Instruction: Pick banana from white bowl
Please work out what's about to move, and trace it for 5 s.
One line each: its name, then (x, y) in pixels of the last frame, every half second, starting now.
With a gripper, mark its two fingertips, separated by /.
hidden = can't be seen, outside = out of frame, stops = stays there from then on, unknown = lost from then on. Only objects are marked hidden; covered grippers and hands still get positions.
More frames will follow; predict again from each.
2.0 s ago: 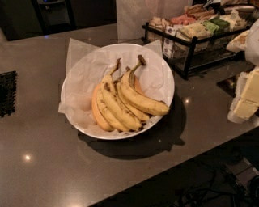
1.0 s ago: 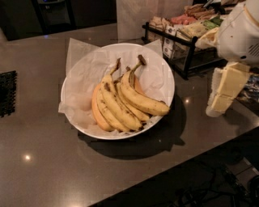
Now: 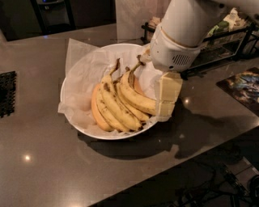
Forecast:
robot gripper: (162, 118)/(141, 59) (160, 119)/(143, 60) (162, 119)/(158, 62) (166, 118)/(165, 61) (165, 115)/(168, 58) (144, 101)/(150, 50) (130, 98)/(141, 48) (107, 93)/(131, 45) (89, 91)/(117, 46) (87, 95)/(116, 51) (87, 98)/(117, 56)

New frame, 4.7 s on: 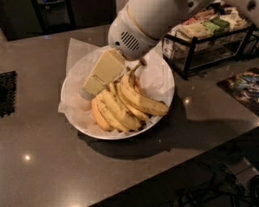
robot gripper: (86, 96)/(116, 53) (88, 99)/(117, 58) (90, 102)/(118, 63) (92, 106)/(119, 68) (92, 109)/(119, 73) (92, 112)/(119, 77) (92, 114)/(118, 81) (91, 115)/(117, 84) (96, 112)/(114, 90) (101, 106)/(113, 93) (102, 100)/(113, 88)

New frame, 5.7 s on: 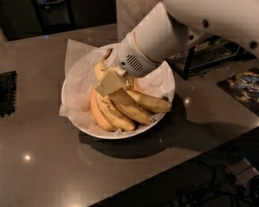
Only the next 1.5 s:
yellow banana with brown spots: (119, 93) (127, 77) (135, 61) (140, 51)
robot gripper: (104, 91)/(114, 80) (113, 78)/(124, 62) (123, 65)/(135, 44) (129, 57)/(142, 32)

